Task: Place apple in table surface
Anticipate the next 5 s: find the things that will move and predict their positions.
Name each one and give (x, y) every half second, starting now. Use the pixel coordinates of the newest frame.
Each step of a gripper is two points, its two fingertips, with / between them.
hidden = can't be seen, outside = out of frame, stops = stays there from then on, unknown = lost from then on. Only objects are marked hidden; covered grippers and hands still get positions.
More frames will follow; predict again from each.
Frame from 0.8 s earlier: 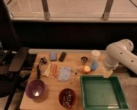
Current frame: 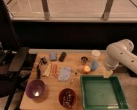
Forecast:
red-yellow apple: (86, 69) (86, 69) (86, 69) (86, 69) (86, 69) (86, 69) (86, 69) (87, 69) (87, 68) (86, 64) (85, 64)
robot's right gripper: (105, 78)/(102, 65) (105, 78)/(102, 65) (105, 78)/(102, 65) (104, 73)/(99, 62) (95, 69)/(90, 59) (95, 69)/(90, 59) (90, 73)/(84, 64) (88, 76)/(83, 67) (87, 73)/(85, 69) (86, 66)/(85, 65) (84, 65)/(84, 64)

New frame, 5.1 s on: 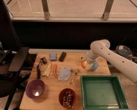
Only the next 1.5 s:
red-yellow apple: (85, 65) (85, 68) (86, 69) (86, 70)
robot's right gripper: (84, 66)/(84, 65) (84, 70)/(83, 69) (86, 74)/(83, 68) (87, 77)/(82, 65)

